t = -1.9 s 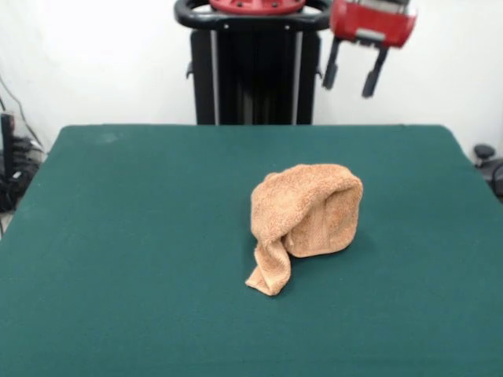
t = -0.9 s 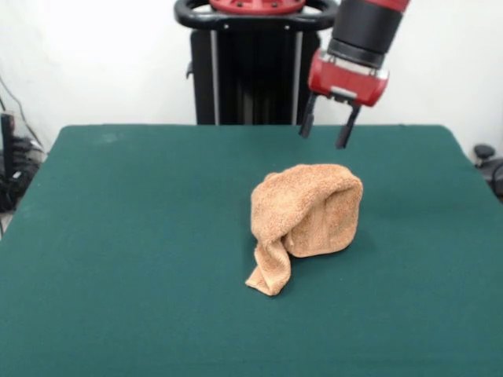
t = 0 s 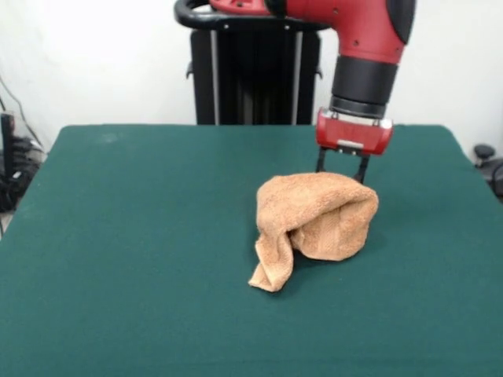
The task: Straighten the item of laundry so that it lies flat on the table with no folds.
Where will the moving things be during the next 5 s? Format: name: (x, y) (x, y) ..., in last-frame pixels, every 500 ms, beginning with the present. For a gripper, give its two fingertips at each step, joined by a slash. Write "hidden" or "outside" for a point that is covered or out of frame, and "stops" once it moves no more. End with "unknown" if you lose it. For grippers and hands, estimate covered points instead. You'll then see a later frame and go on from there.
orange towel: (311, 221) (318, 221) (323, 224) (322, 224) (322, 224) (322, 225) (323, 229) (322, 233) stops
gripper: (350, 192)/(323, 187) (354, 195)/(340, 192) (370, 186)/(370, 186) (368, 158)/(368, 158) (360, 161)/(330, 152) (330, 182)/(302, 173) (335, 199)/(307, 190) (335, 216)/(308, 207) stops

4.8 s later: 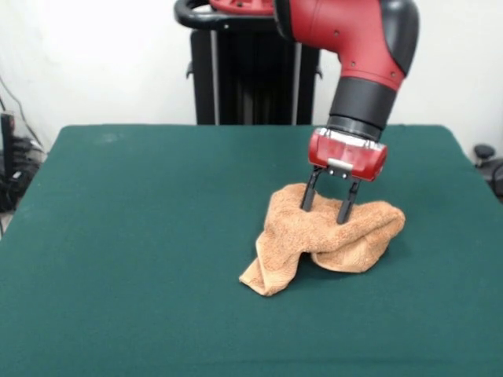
orange towel: (324, 235) (327, 233) (329, 231) (330, 230) (339, 221) (352, 204) (350, 208) stops
gripper: (336, 218)/(310, 209) (343, 214)/(318, 203) (331, 205)/(331, 205) (334, 202)/(334, 202) (347, 175)/(347, 175) (346, 151)/(346, 151) (344, 123)/(344, 123) (354, 76)/(354, 76) (284, 100)/(284, 100) (255, 152)/(255, 152) (271, 213)/(271, 213)

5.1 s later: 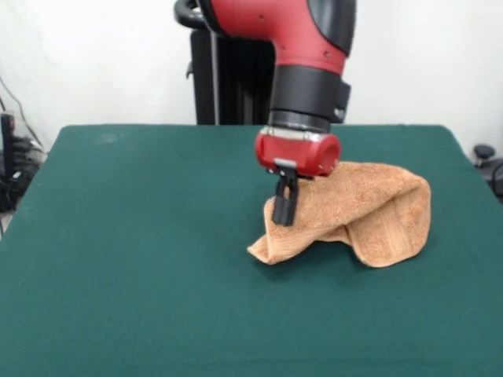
orange towel: (349, 210) (349, 212) (349, 213) (349, 213) (349, 213) (349, 212) (352, 211) (356, 210) (361, 210) (364, 210) (364, 207)
gripper: (287, 223)/(287, 223) (345, 228)/(319, 223) (354, 225)/(327, 219) (308, 206)/(284, 196) (280, 215)/(257, 205) (263, 241)/(242, 231) (277, 250)/(256, 240) (300, 252)/(277, 246) (321, 253)/(297, 249) (334, 253)/(309, 249) (342, 239)/(316, 235)

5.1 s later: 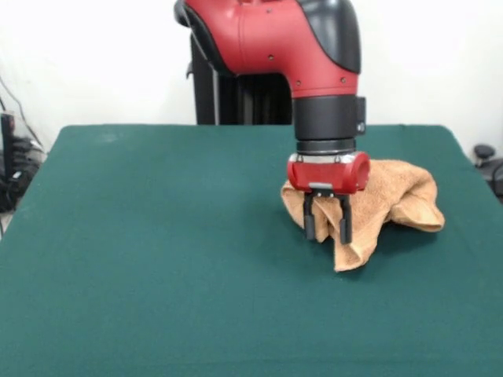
orange towel: (364, 207) (366, 207) (371, 206) (384, 200) (384, 200) (379, 199) (376, 197) (376, 194) (373, 185) (375, 191) (376, 195)
gripper: (342, 239)/(316, 235) (368, 229)/(342, 227) (380, 227)/(353, 225) (391, 225)/(374, 223) (379, 225)/(379, 225) (371, 225)/(368, 224) (372, 231)/(346, 226) (379, 210)/(352, 204) (387, 168)/(359, 161) (353, 182)/(327, 173) (350, 188)/(325, 179)

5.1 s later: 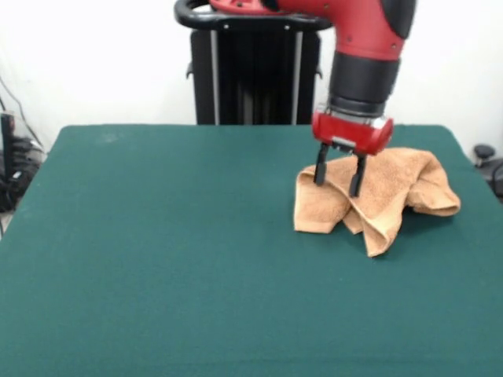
orange towel: (376, 195) (376, 195) (379, 192) (388, 184) (387, 177) (390, 174) (379, 171) (360, 170) (347, 144) (354, 118) (359, 81)
gripper: (350, 189)/(324, 180) (324, 219)/(302, 212) (327, 223)/(306, 216) (348, 216)/(325, 208) (334, 198)/(322, 193) (326, 186)/(326, 186) (330, 182)/(330, 182) (304, 141)/(304, 141) (311, 55)/(311, 55) (339, 9)/(339, 9) outside

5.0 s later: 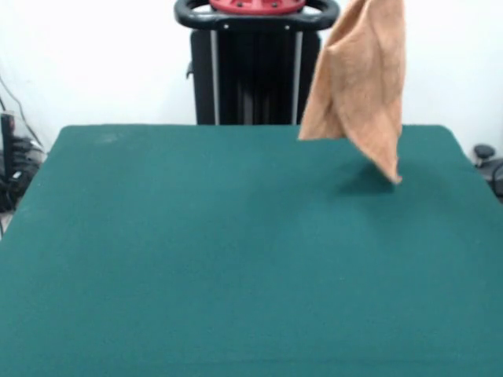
orange towel: (359, 81) (375, 57) (425, 57) (464, 68) (494, 114) (499, 165) (498, 189) (498, 174) (491, 146) (495, 156) (496, 165)

